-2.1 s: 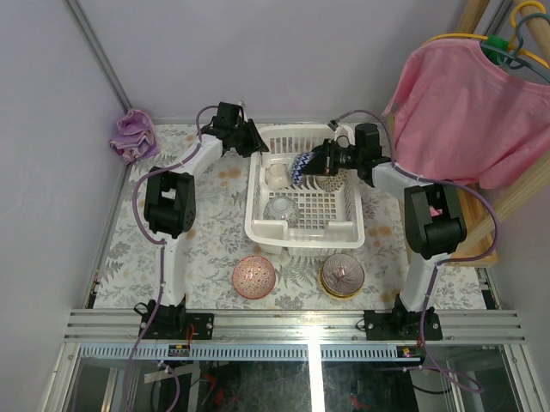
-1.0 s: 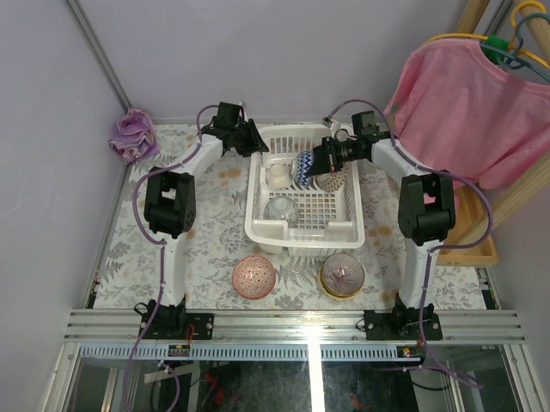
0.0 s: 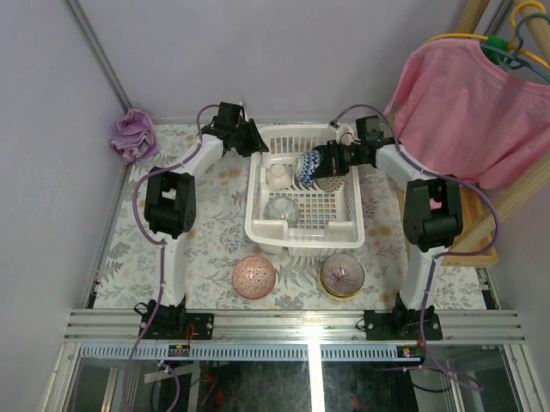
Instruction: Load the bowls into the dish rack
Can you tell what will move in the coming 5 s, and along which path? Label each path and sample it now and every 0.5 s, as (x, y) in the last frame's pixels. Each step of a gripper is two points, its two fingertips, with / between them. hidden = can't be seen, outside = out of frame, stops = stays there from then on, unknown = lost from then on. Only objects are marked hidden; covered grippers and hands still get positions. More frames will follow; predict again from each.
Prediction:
blue zigzag bowl: (308, 167) (320, 161) (322, 162) (322, 163) (322, 163) (322, 164) (322, 165) (321, 168) (320, 174) (319, 178) (318, 179)
robot's left gripper: (264, 149)/(268, 147) (267, 150)/(271, 148) (264, 148)/(273, 144) (261, 148)/(271, 143) (262, 162)/(270, 159) (266, 161)/(270, 159) stops
robot's right gripper: (314, 178)/(314, 178) (323, 194)/(323, 194) (322, 194)/(330, 194) (321, 152)/(334, 152) (307, 155)/(320, 152) (306, 154)/(322, 148) (306, 156)/(319, 148) (308, 157)/(317, 151) (309, 163)/(316, 157) (307, 171)/(314, 164) (304, 171)/(313, 163)

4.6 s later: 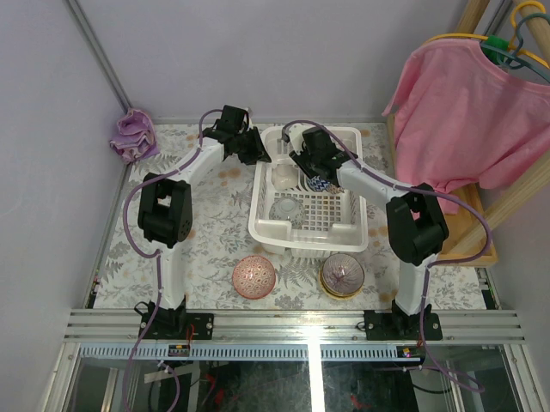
robot's right gripper: (306, 170)/(314, 163) (303, 171)/(312, 163) (300, 172)/(309, 165) (299, 173)/(308, 165) (294, 178)/(308, 166) (295, 179)/(314, 169) (293, 175)/(313, 167) (308, 179)/(322, 174) (302, 195)/(313, 192) (299, 189)/(309, 186) (299, 170)/(317, 163)

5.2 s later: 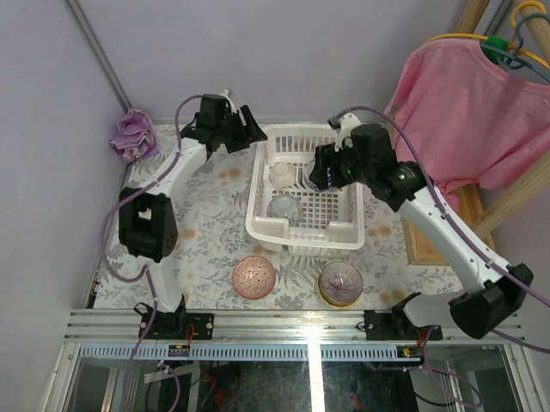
purple striped bowl: (341, 282) (341, 282) (341, 282) (341, 282) (341, 282) (341, 282) (341, 281) (335, 260) (318, 190) (302, 201) (300, 204)
robot's left gripper: (252, 143)/(266, 135) (233, 170)/(249, 161) (232, 200)/(249, 192) (246, 254)/(264, 255) (249, 280)/(267, 283) (250, 278)/(268, 280) (250, 277)/(268, 279) (252, 273)/(269, 275) (260, 207)/(280, 205) (251, 191)/(267, 186) (257, 190)/(273, 185)
robot's right gripper: (309, 178)/(328, 171) (314, 253)/(331, 246) (310, 284)/(326, 275) (326, 259)/(343, 254) (328, 255)/(347, 249) (317, 289)/(329, 282) (321, 292)/(325, 290) (315, 277)/(316, 276) (311, 181)/(313, 181) (293, 193)/(294, 193) (294, 195)/(294, 196)

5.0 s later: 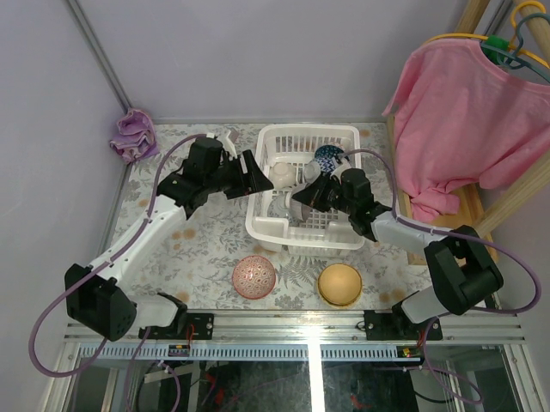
purple striped bowl: (300, 204) (307, 207) (312, 210) (311, 212) (311, 212) (311, 212) (311, 212) (309, 208) (311, 204) (322, 209) (334, 195)
robot's left gripper: (258, 190)/(273, 185) (260, 191)/(275, 186) (260, 190)/(275, 186) (262, 186)/(278, 182) (281, 198)/(303, 209) (306, 209)/(319, 228) (312, 216)/(322, 233) (315, 221)/(315, 222) (318, 199)/(318, 199) (328, 199)/(328, 199) (333, 178)/(333, 178)
robot's right gripper: (294, 195)/(295, 196) (297, 194)/(301, 196) (305, 202)/(311, 204) (311, 201)/(319, 203) (338, 183)/(352, 184) (349, 191)/(368, 191) (352, 194)/(371, 193) (353, 194)/(372, 193) stops

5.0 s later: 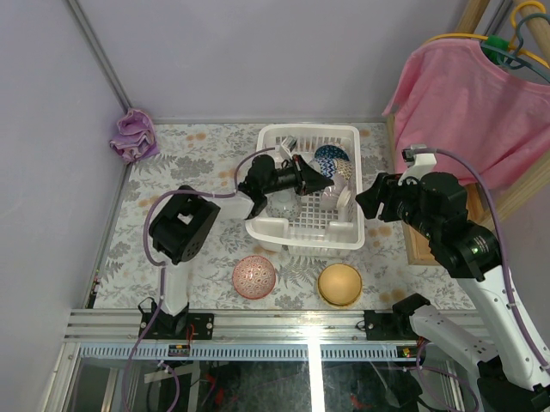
purple striped bowl: (335, 194) (337, 199) (337, 205) (336, 210) (336, 210) (334, 210) (333, 209) (328, 208) (323, 210) (320, 212) (319, 213)
robot's left gripper: (333, 178)/(333, 178) (333, 172)/(333, 172) (334, 189)/(334, 189) (336, 195)/(336, 195) (336, 194)/(336, 194) (331, 192)/(331, 192) (326, 192)/(326, 192) (321, 187)/(321, 187) (307, 196)/(309, 195) (301, 204)/(307, 200) (294, 207)/(305, 201)
robot's right gripper: (356, 196)/(376, 194) (356, 196)/(376, 193) (356, 196)/(376, 194) (356, 196)/(376, 193) (352, 197)/(372, 193) (347, 205)/(370, 203) (352, 215)/(361, 214) (353, 214)/(360, 214) (350, 213)/(357, 213) (346, 213)/(357, 212) (344, 197)/(365, 195)

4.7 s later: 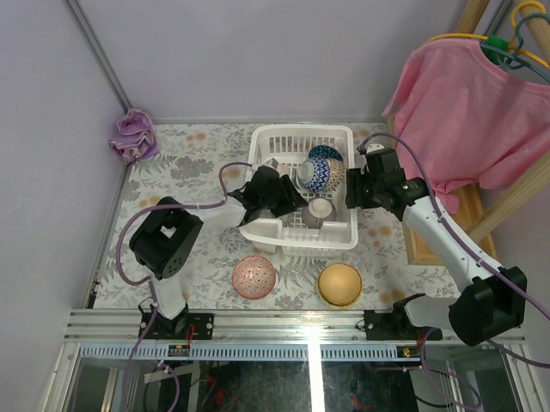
red patterned bowl: (254, 277) (254, 277) (254, 277) (254, 277) (254, 277) (254, 277) (254, 277) (254, 277) (257, 274) (262, 267) (282, 209)
robot's left gripper: (297, 206)/(306, 201) (292, 198)/(303, 192) (264, 209)/(276, 204) (246, 246)/(260, 244) (247, 266)/(262, 265) (262, 285)/(277, 287) (269, 285)/(282, 286) (271, 285)/(279, 286) (276, 280)/(277, 280) (279, 268)/(279, 268) (291, 216)/(291, 216)
robot's right gripper: (346, 201)/(364, 200) (344, 198)/(365, 196) (335, 242)/(350, 239) (334, 230)/(350, 229) (342, 222)/(361, 222) (343, 221)/(362, 220) (343, 221)/(362, 220) (343, 223)/(362, 221) (343, 225)/(362, 223) (343, 225)/(362, 223) (343, 219)/(362, 218)

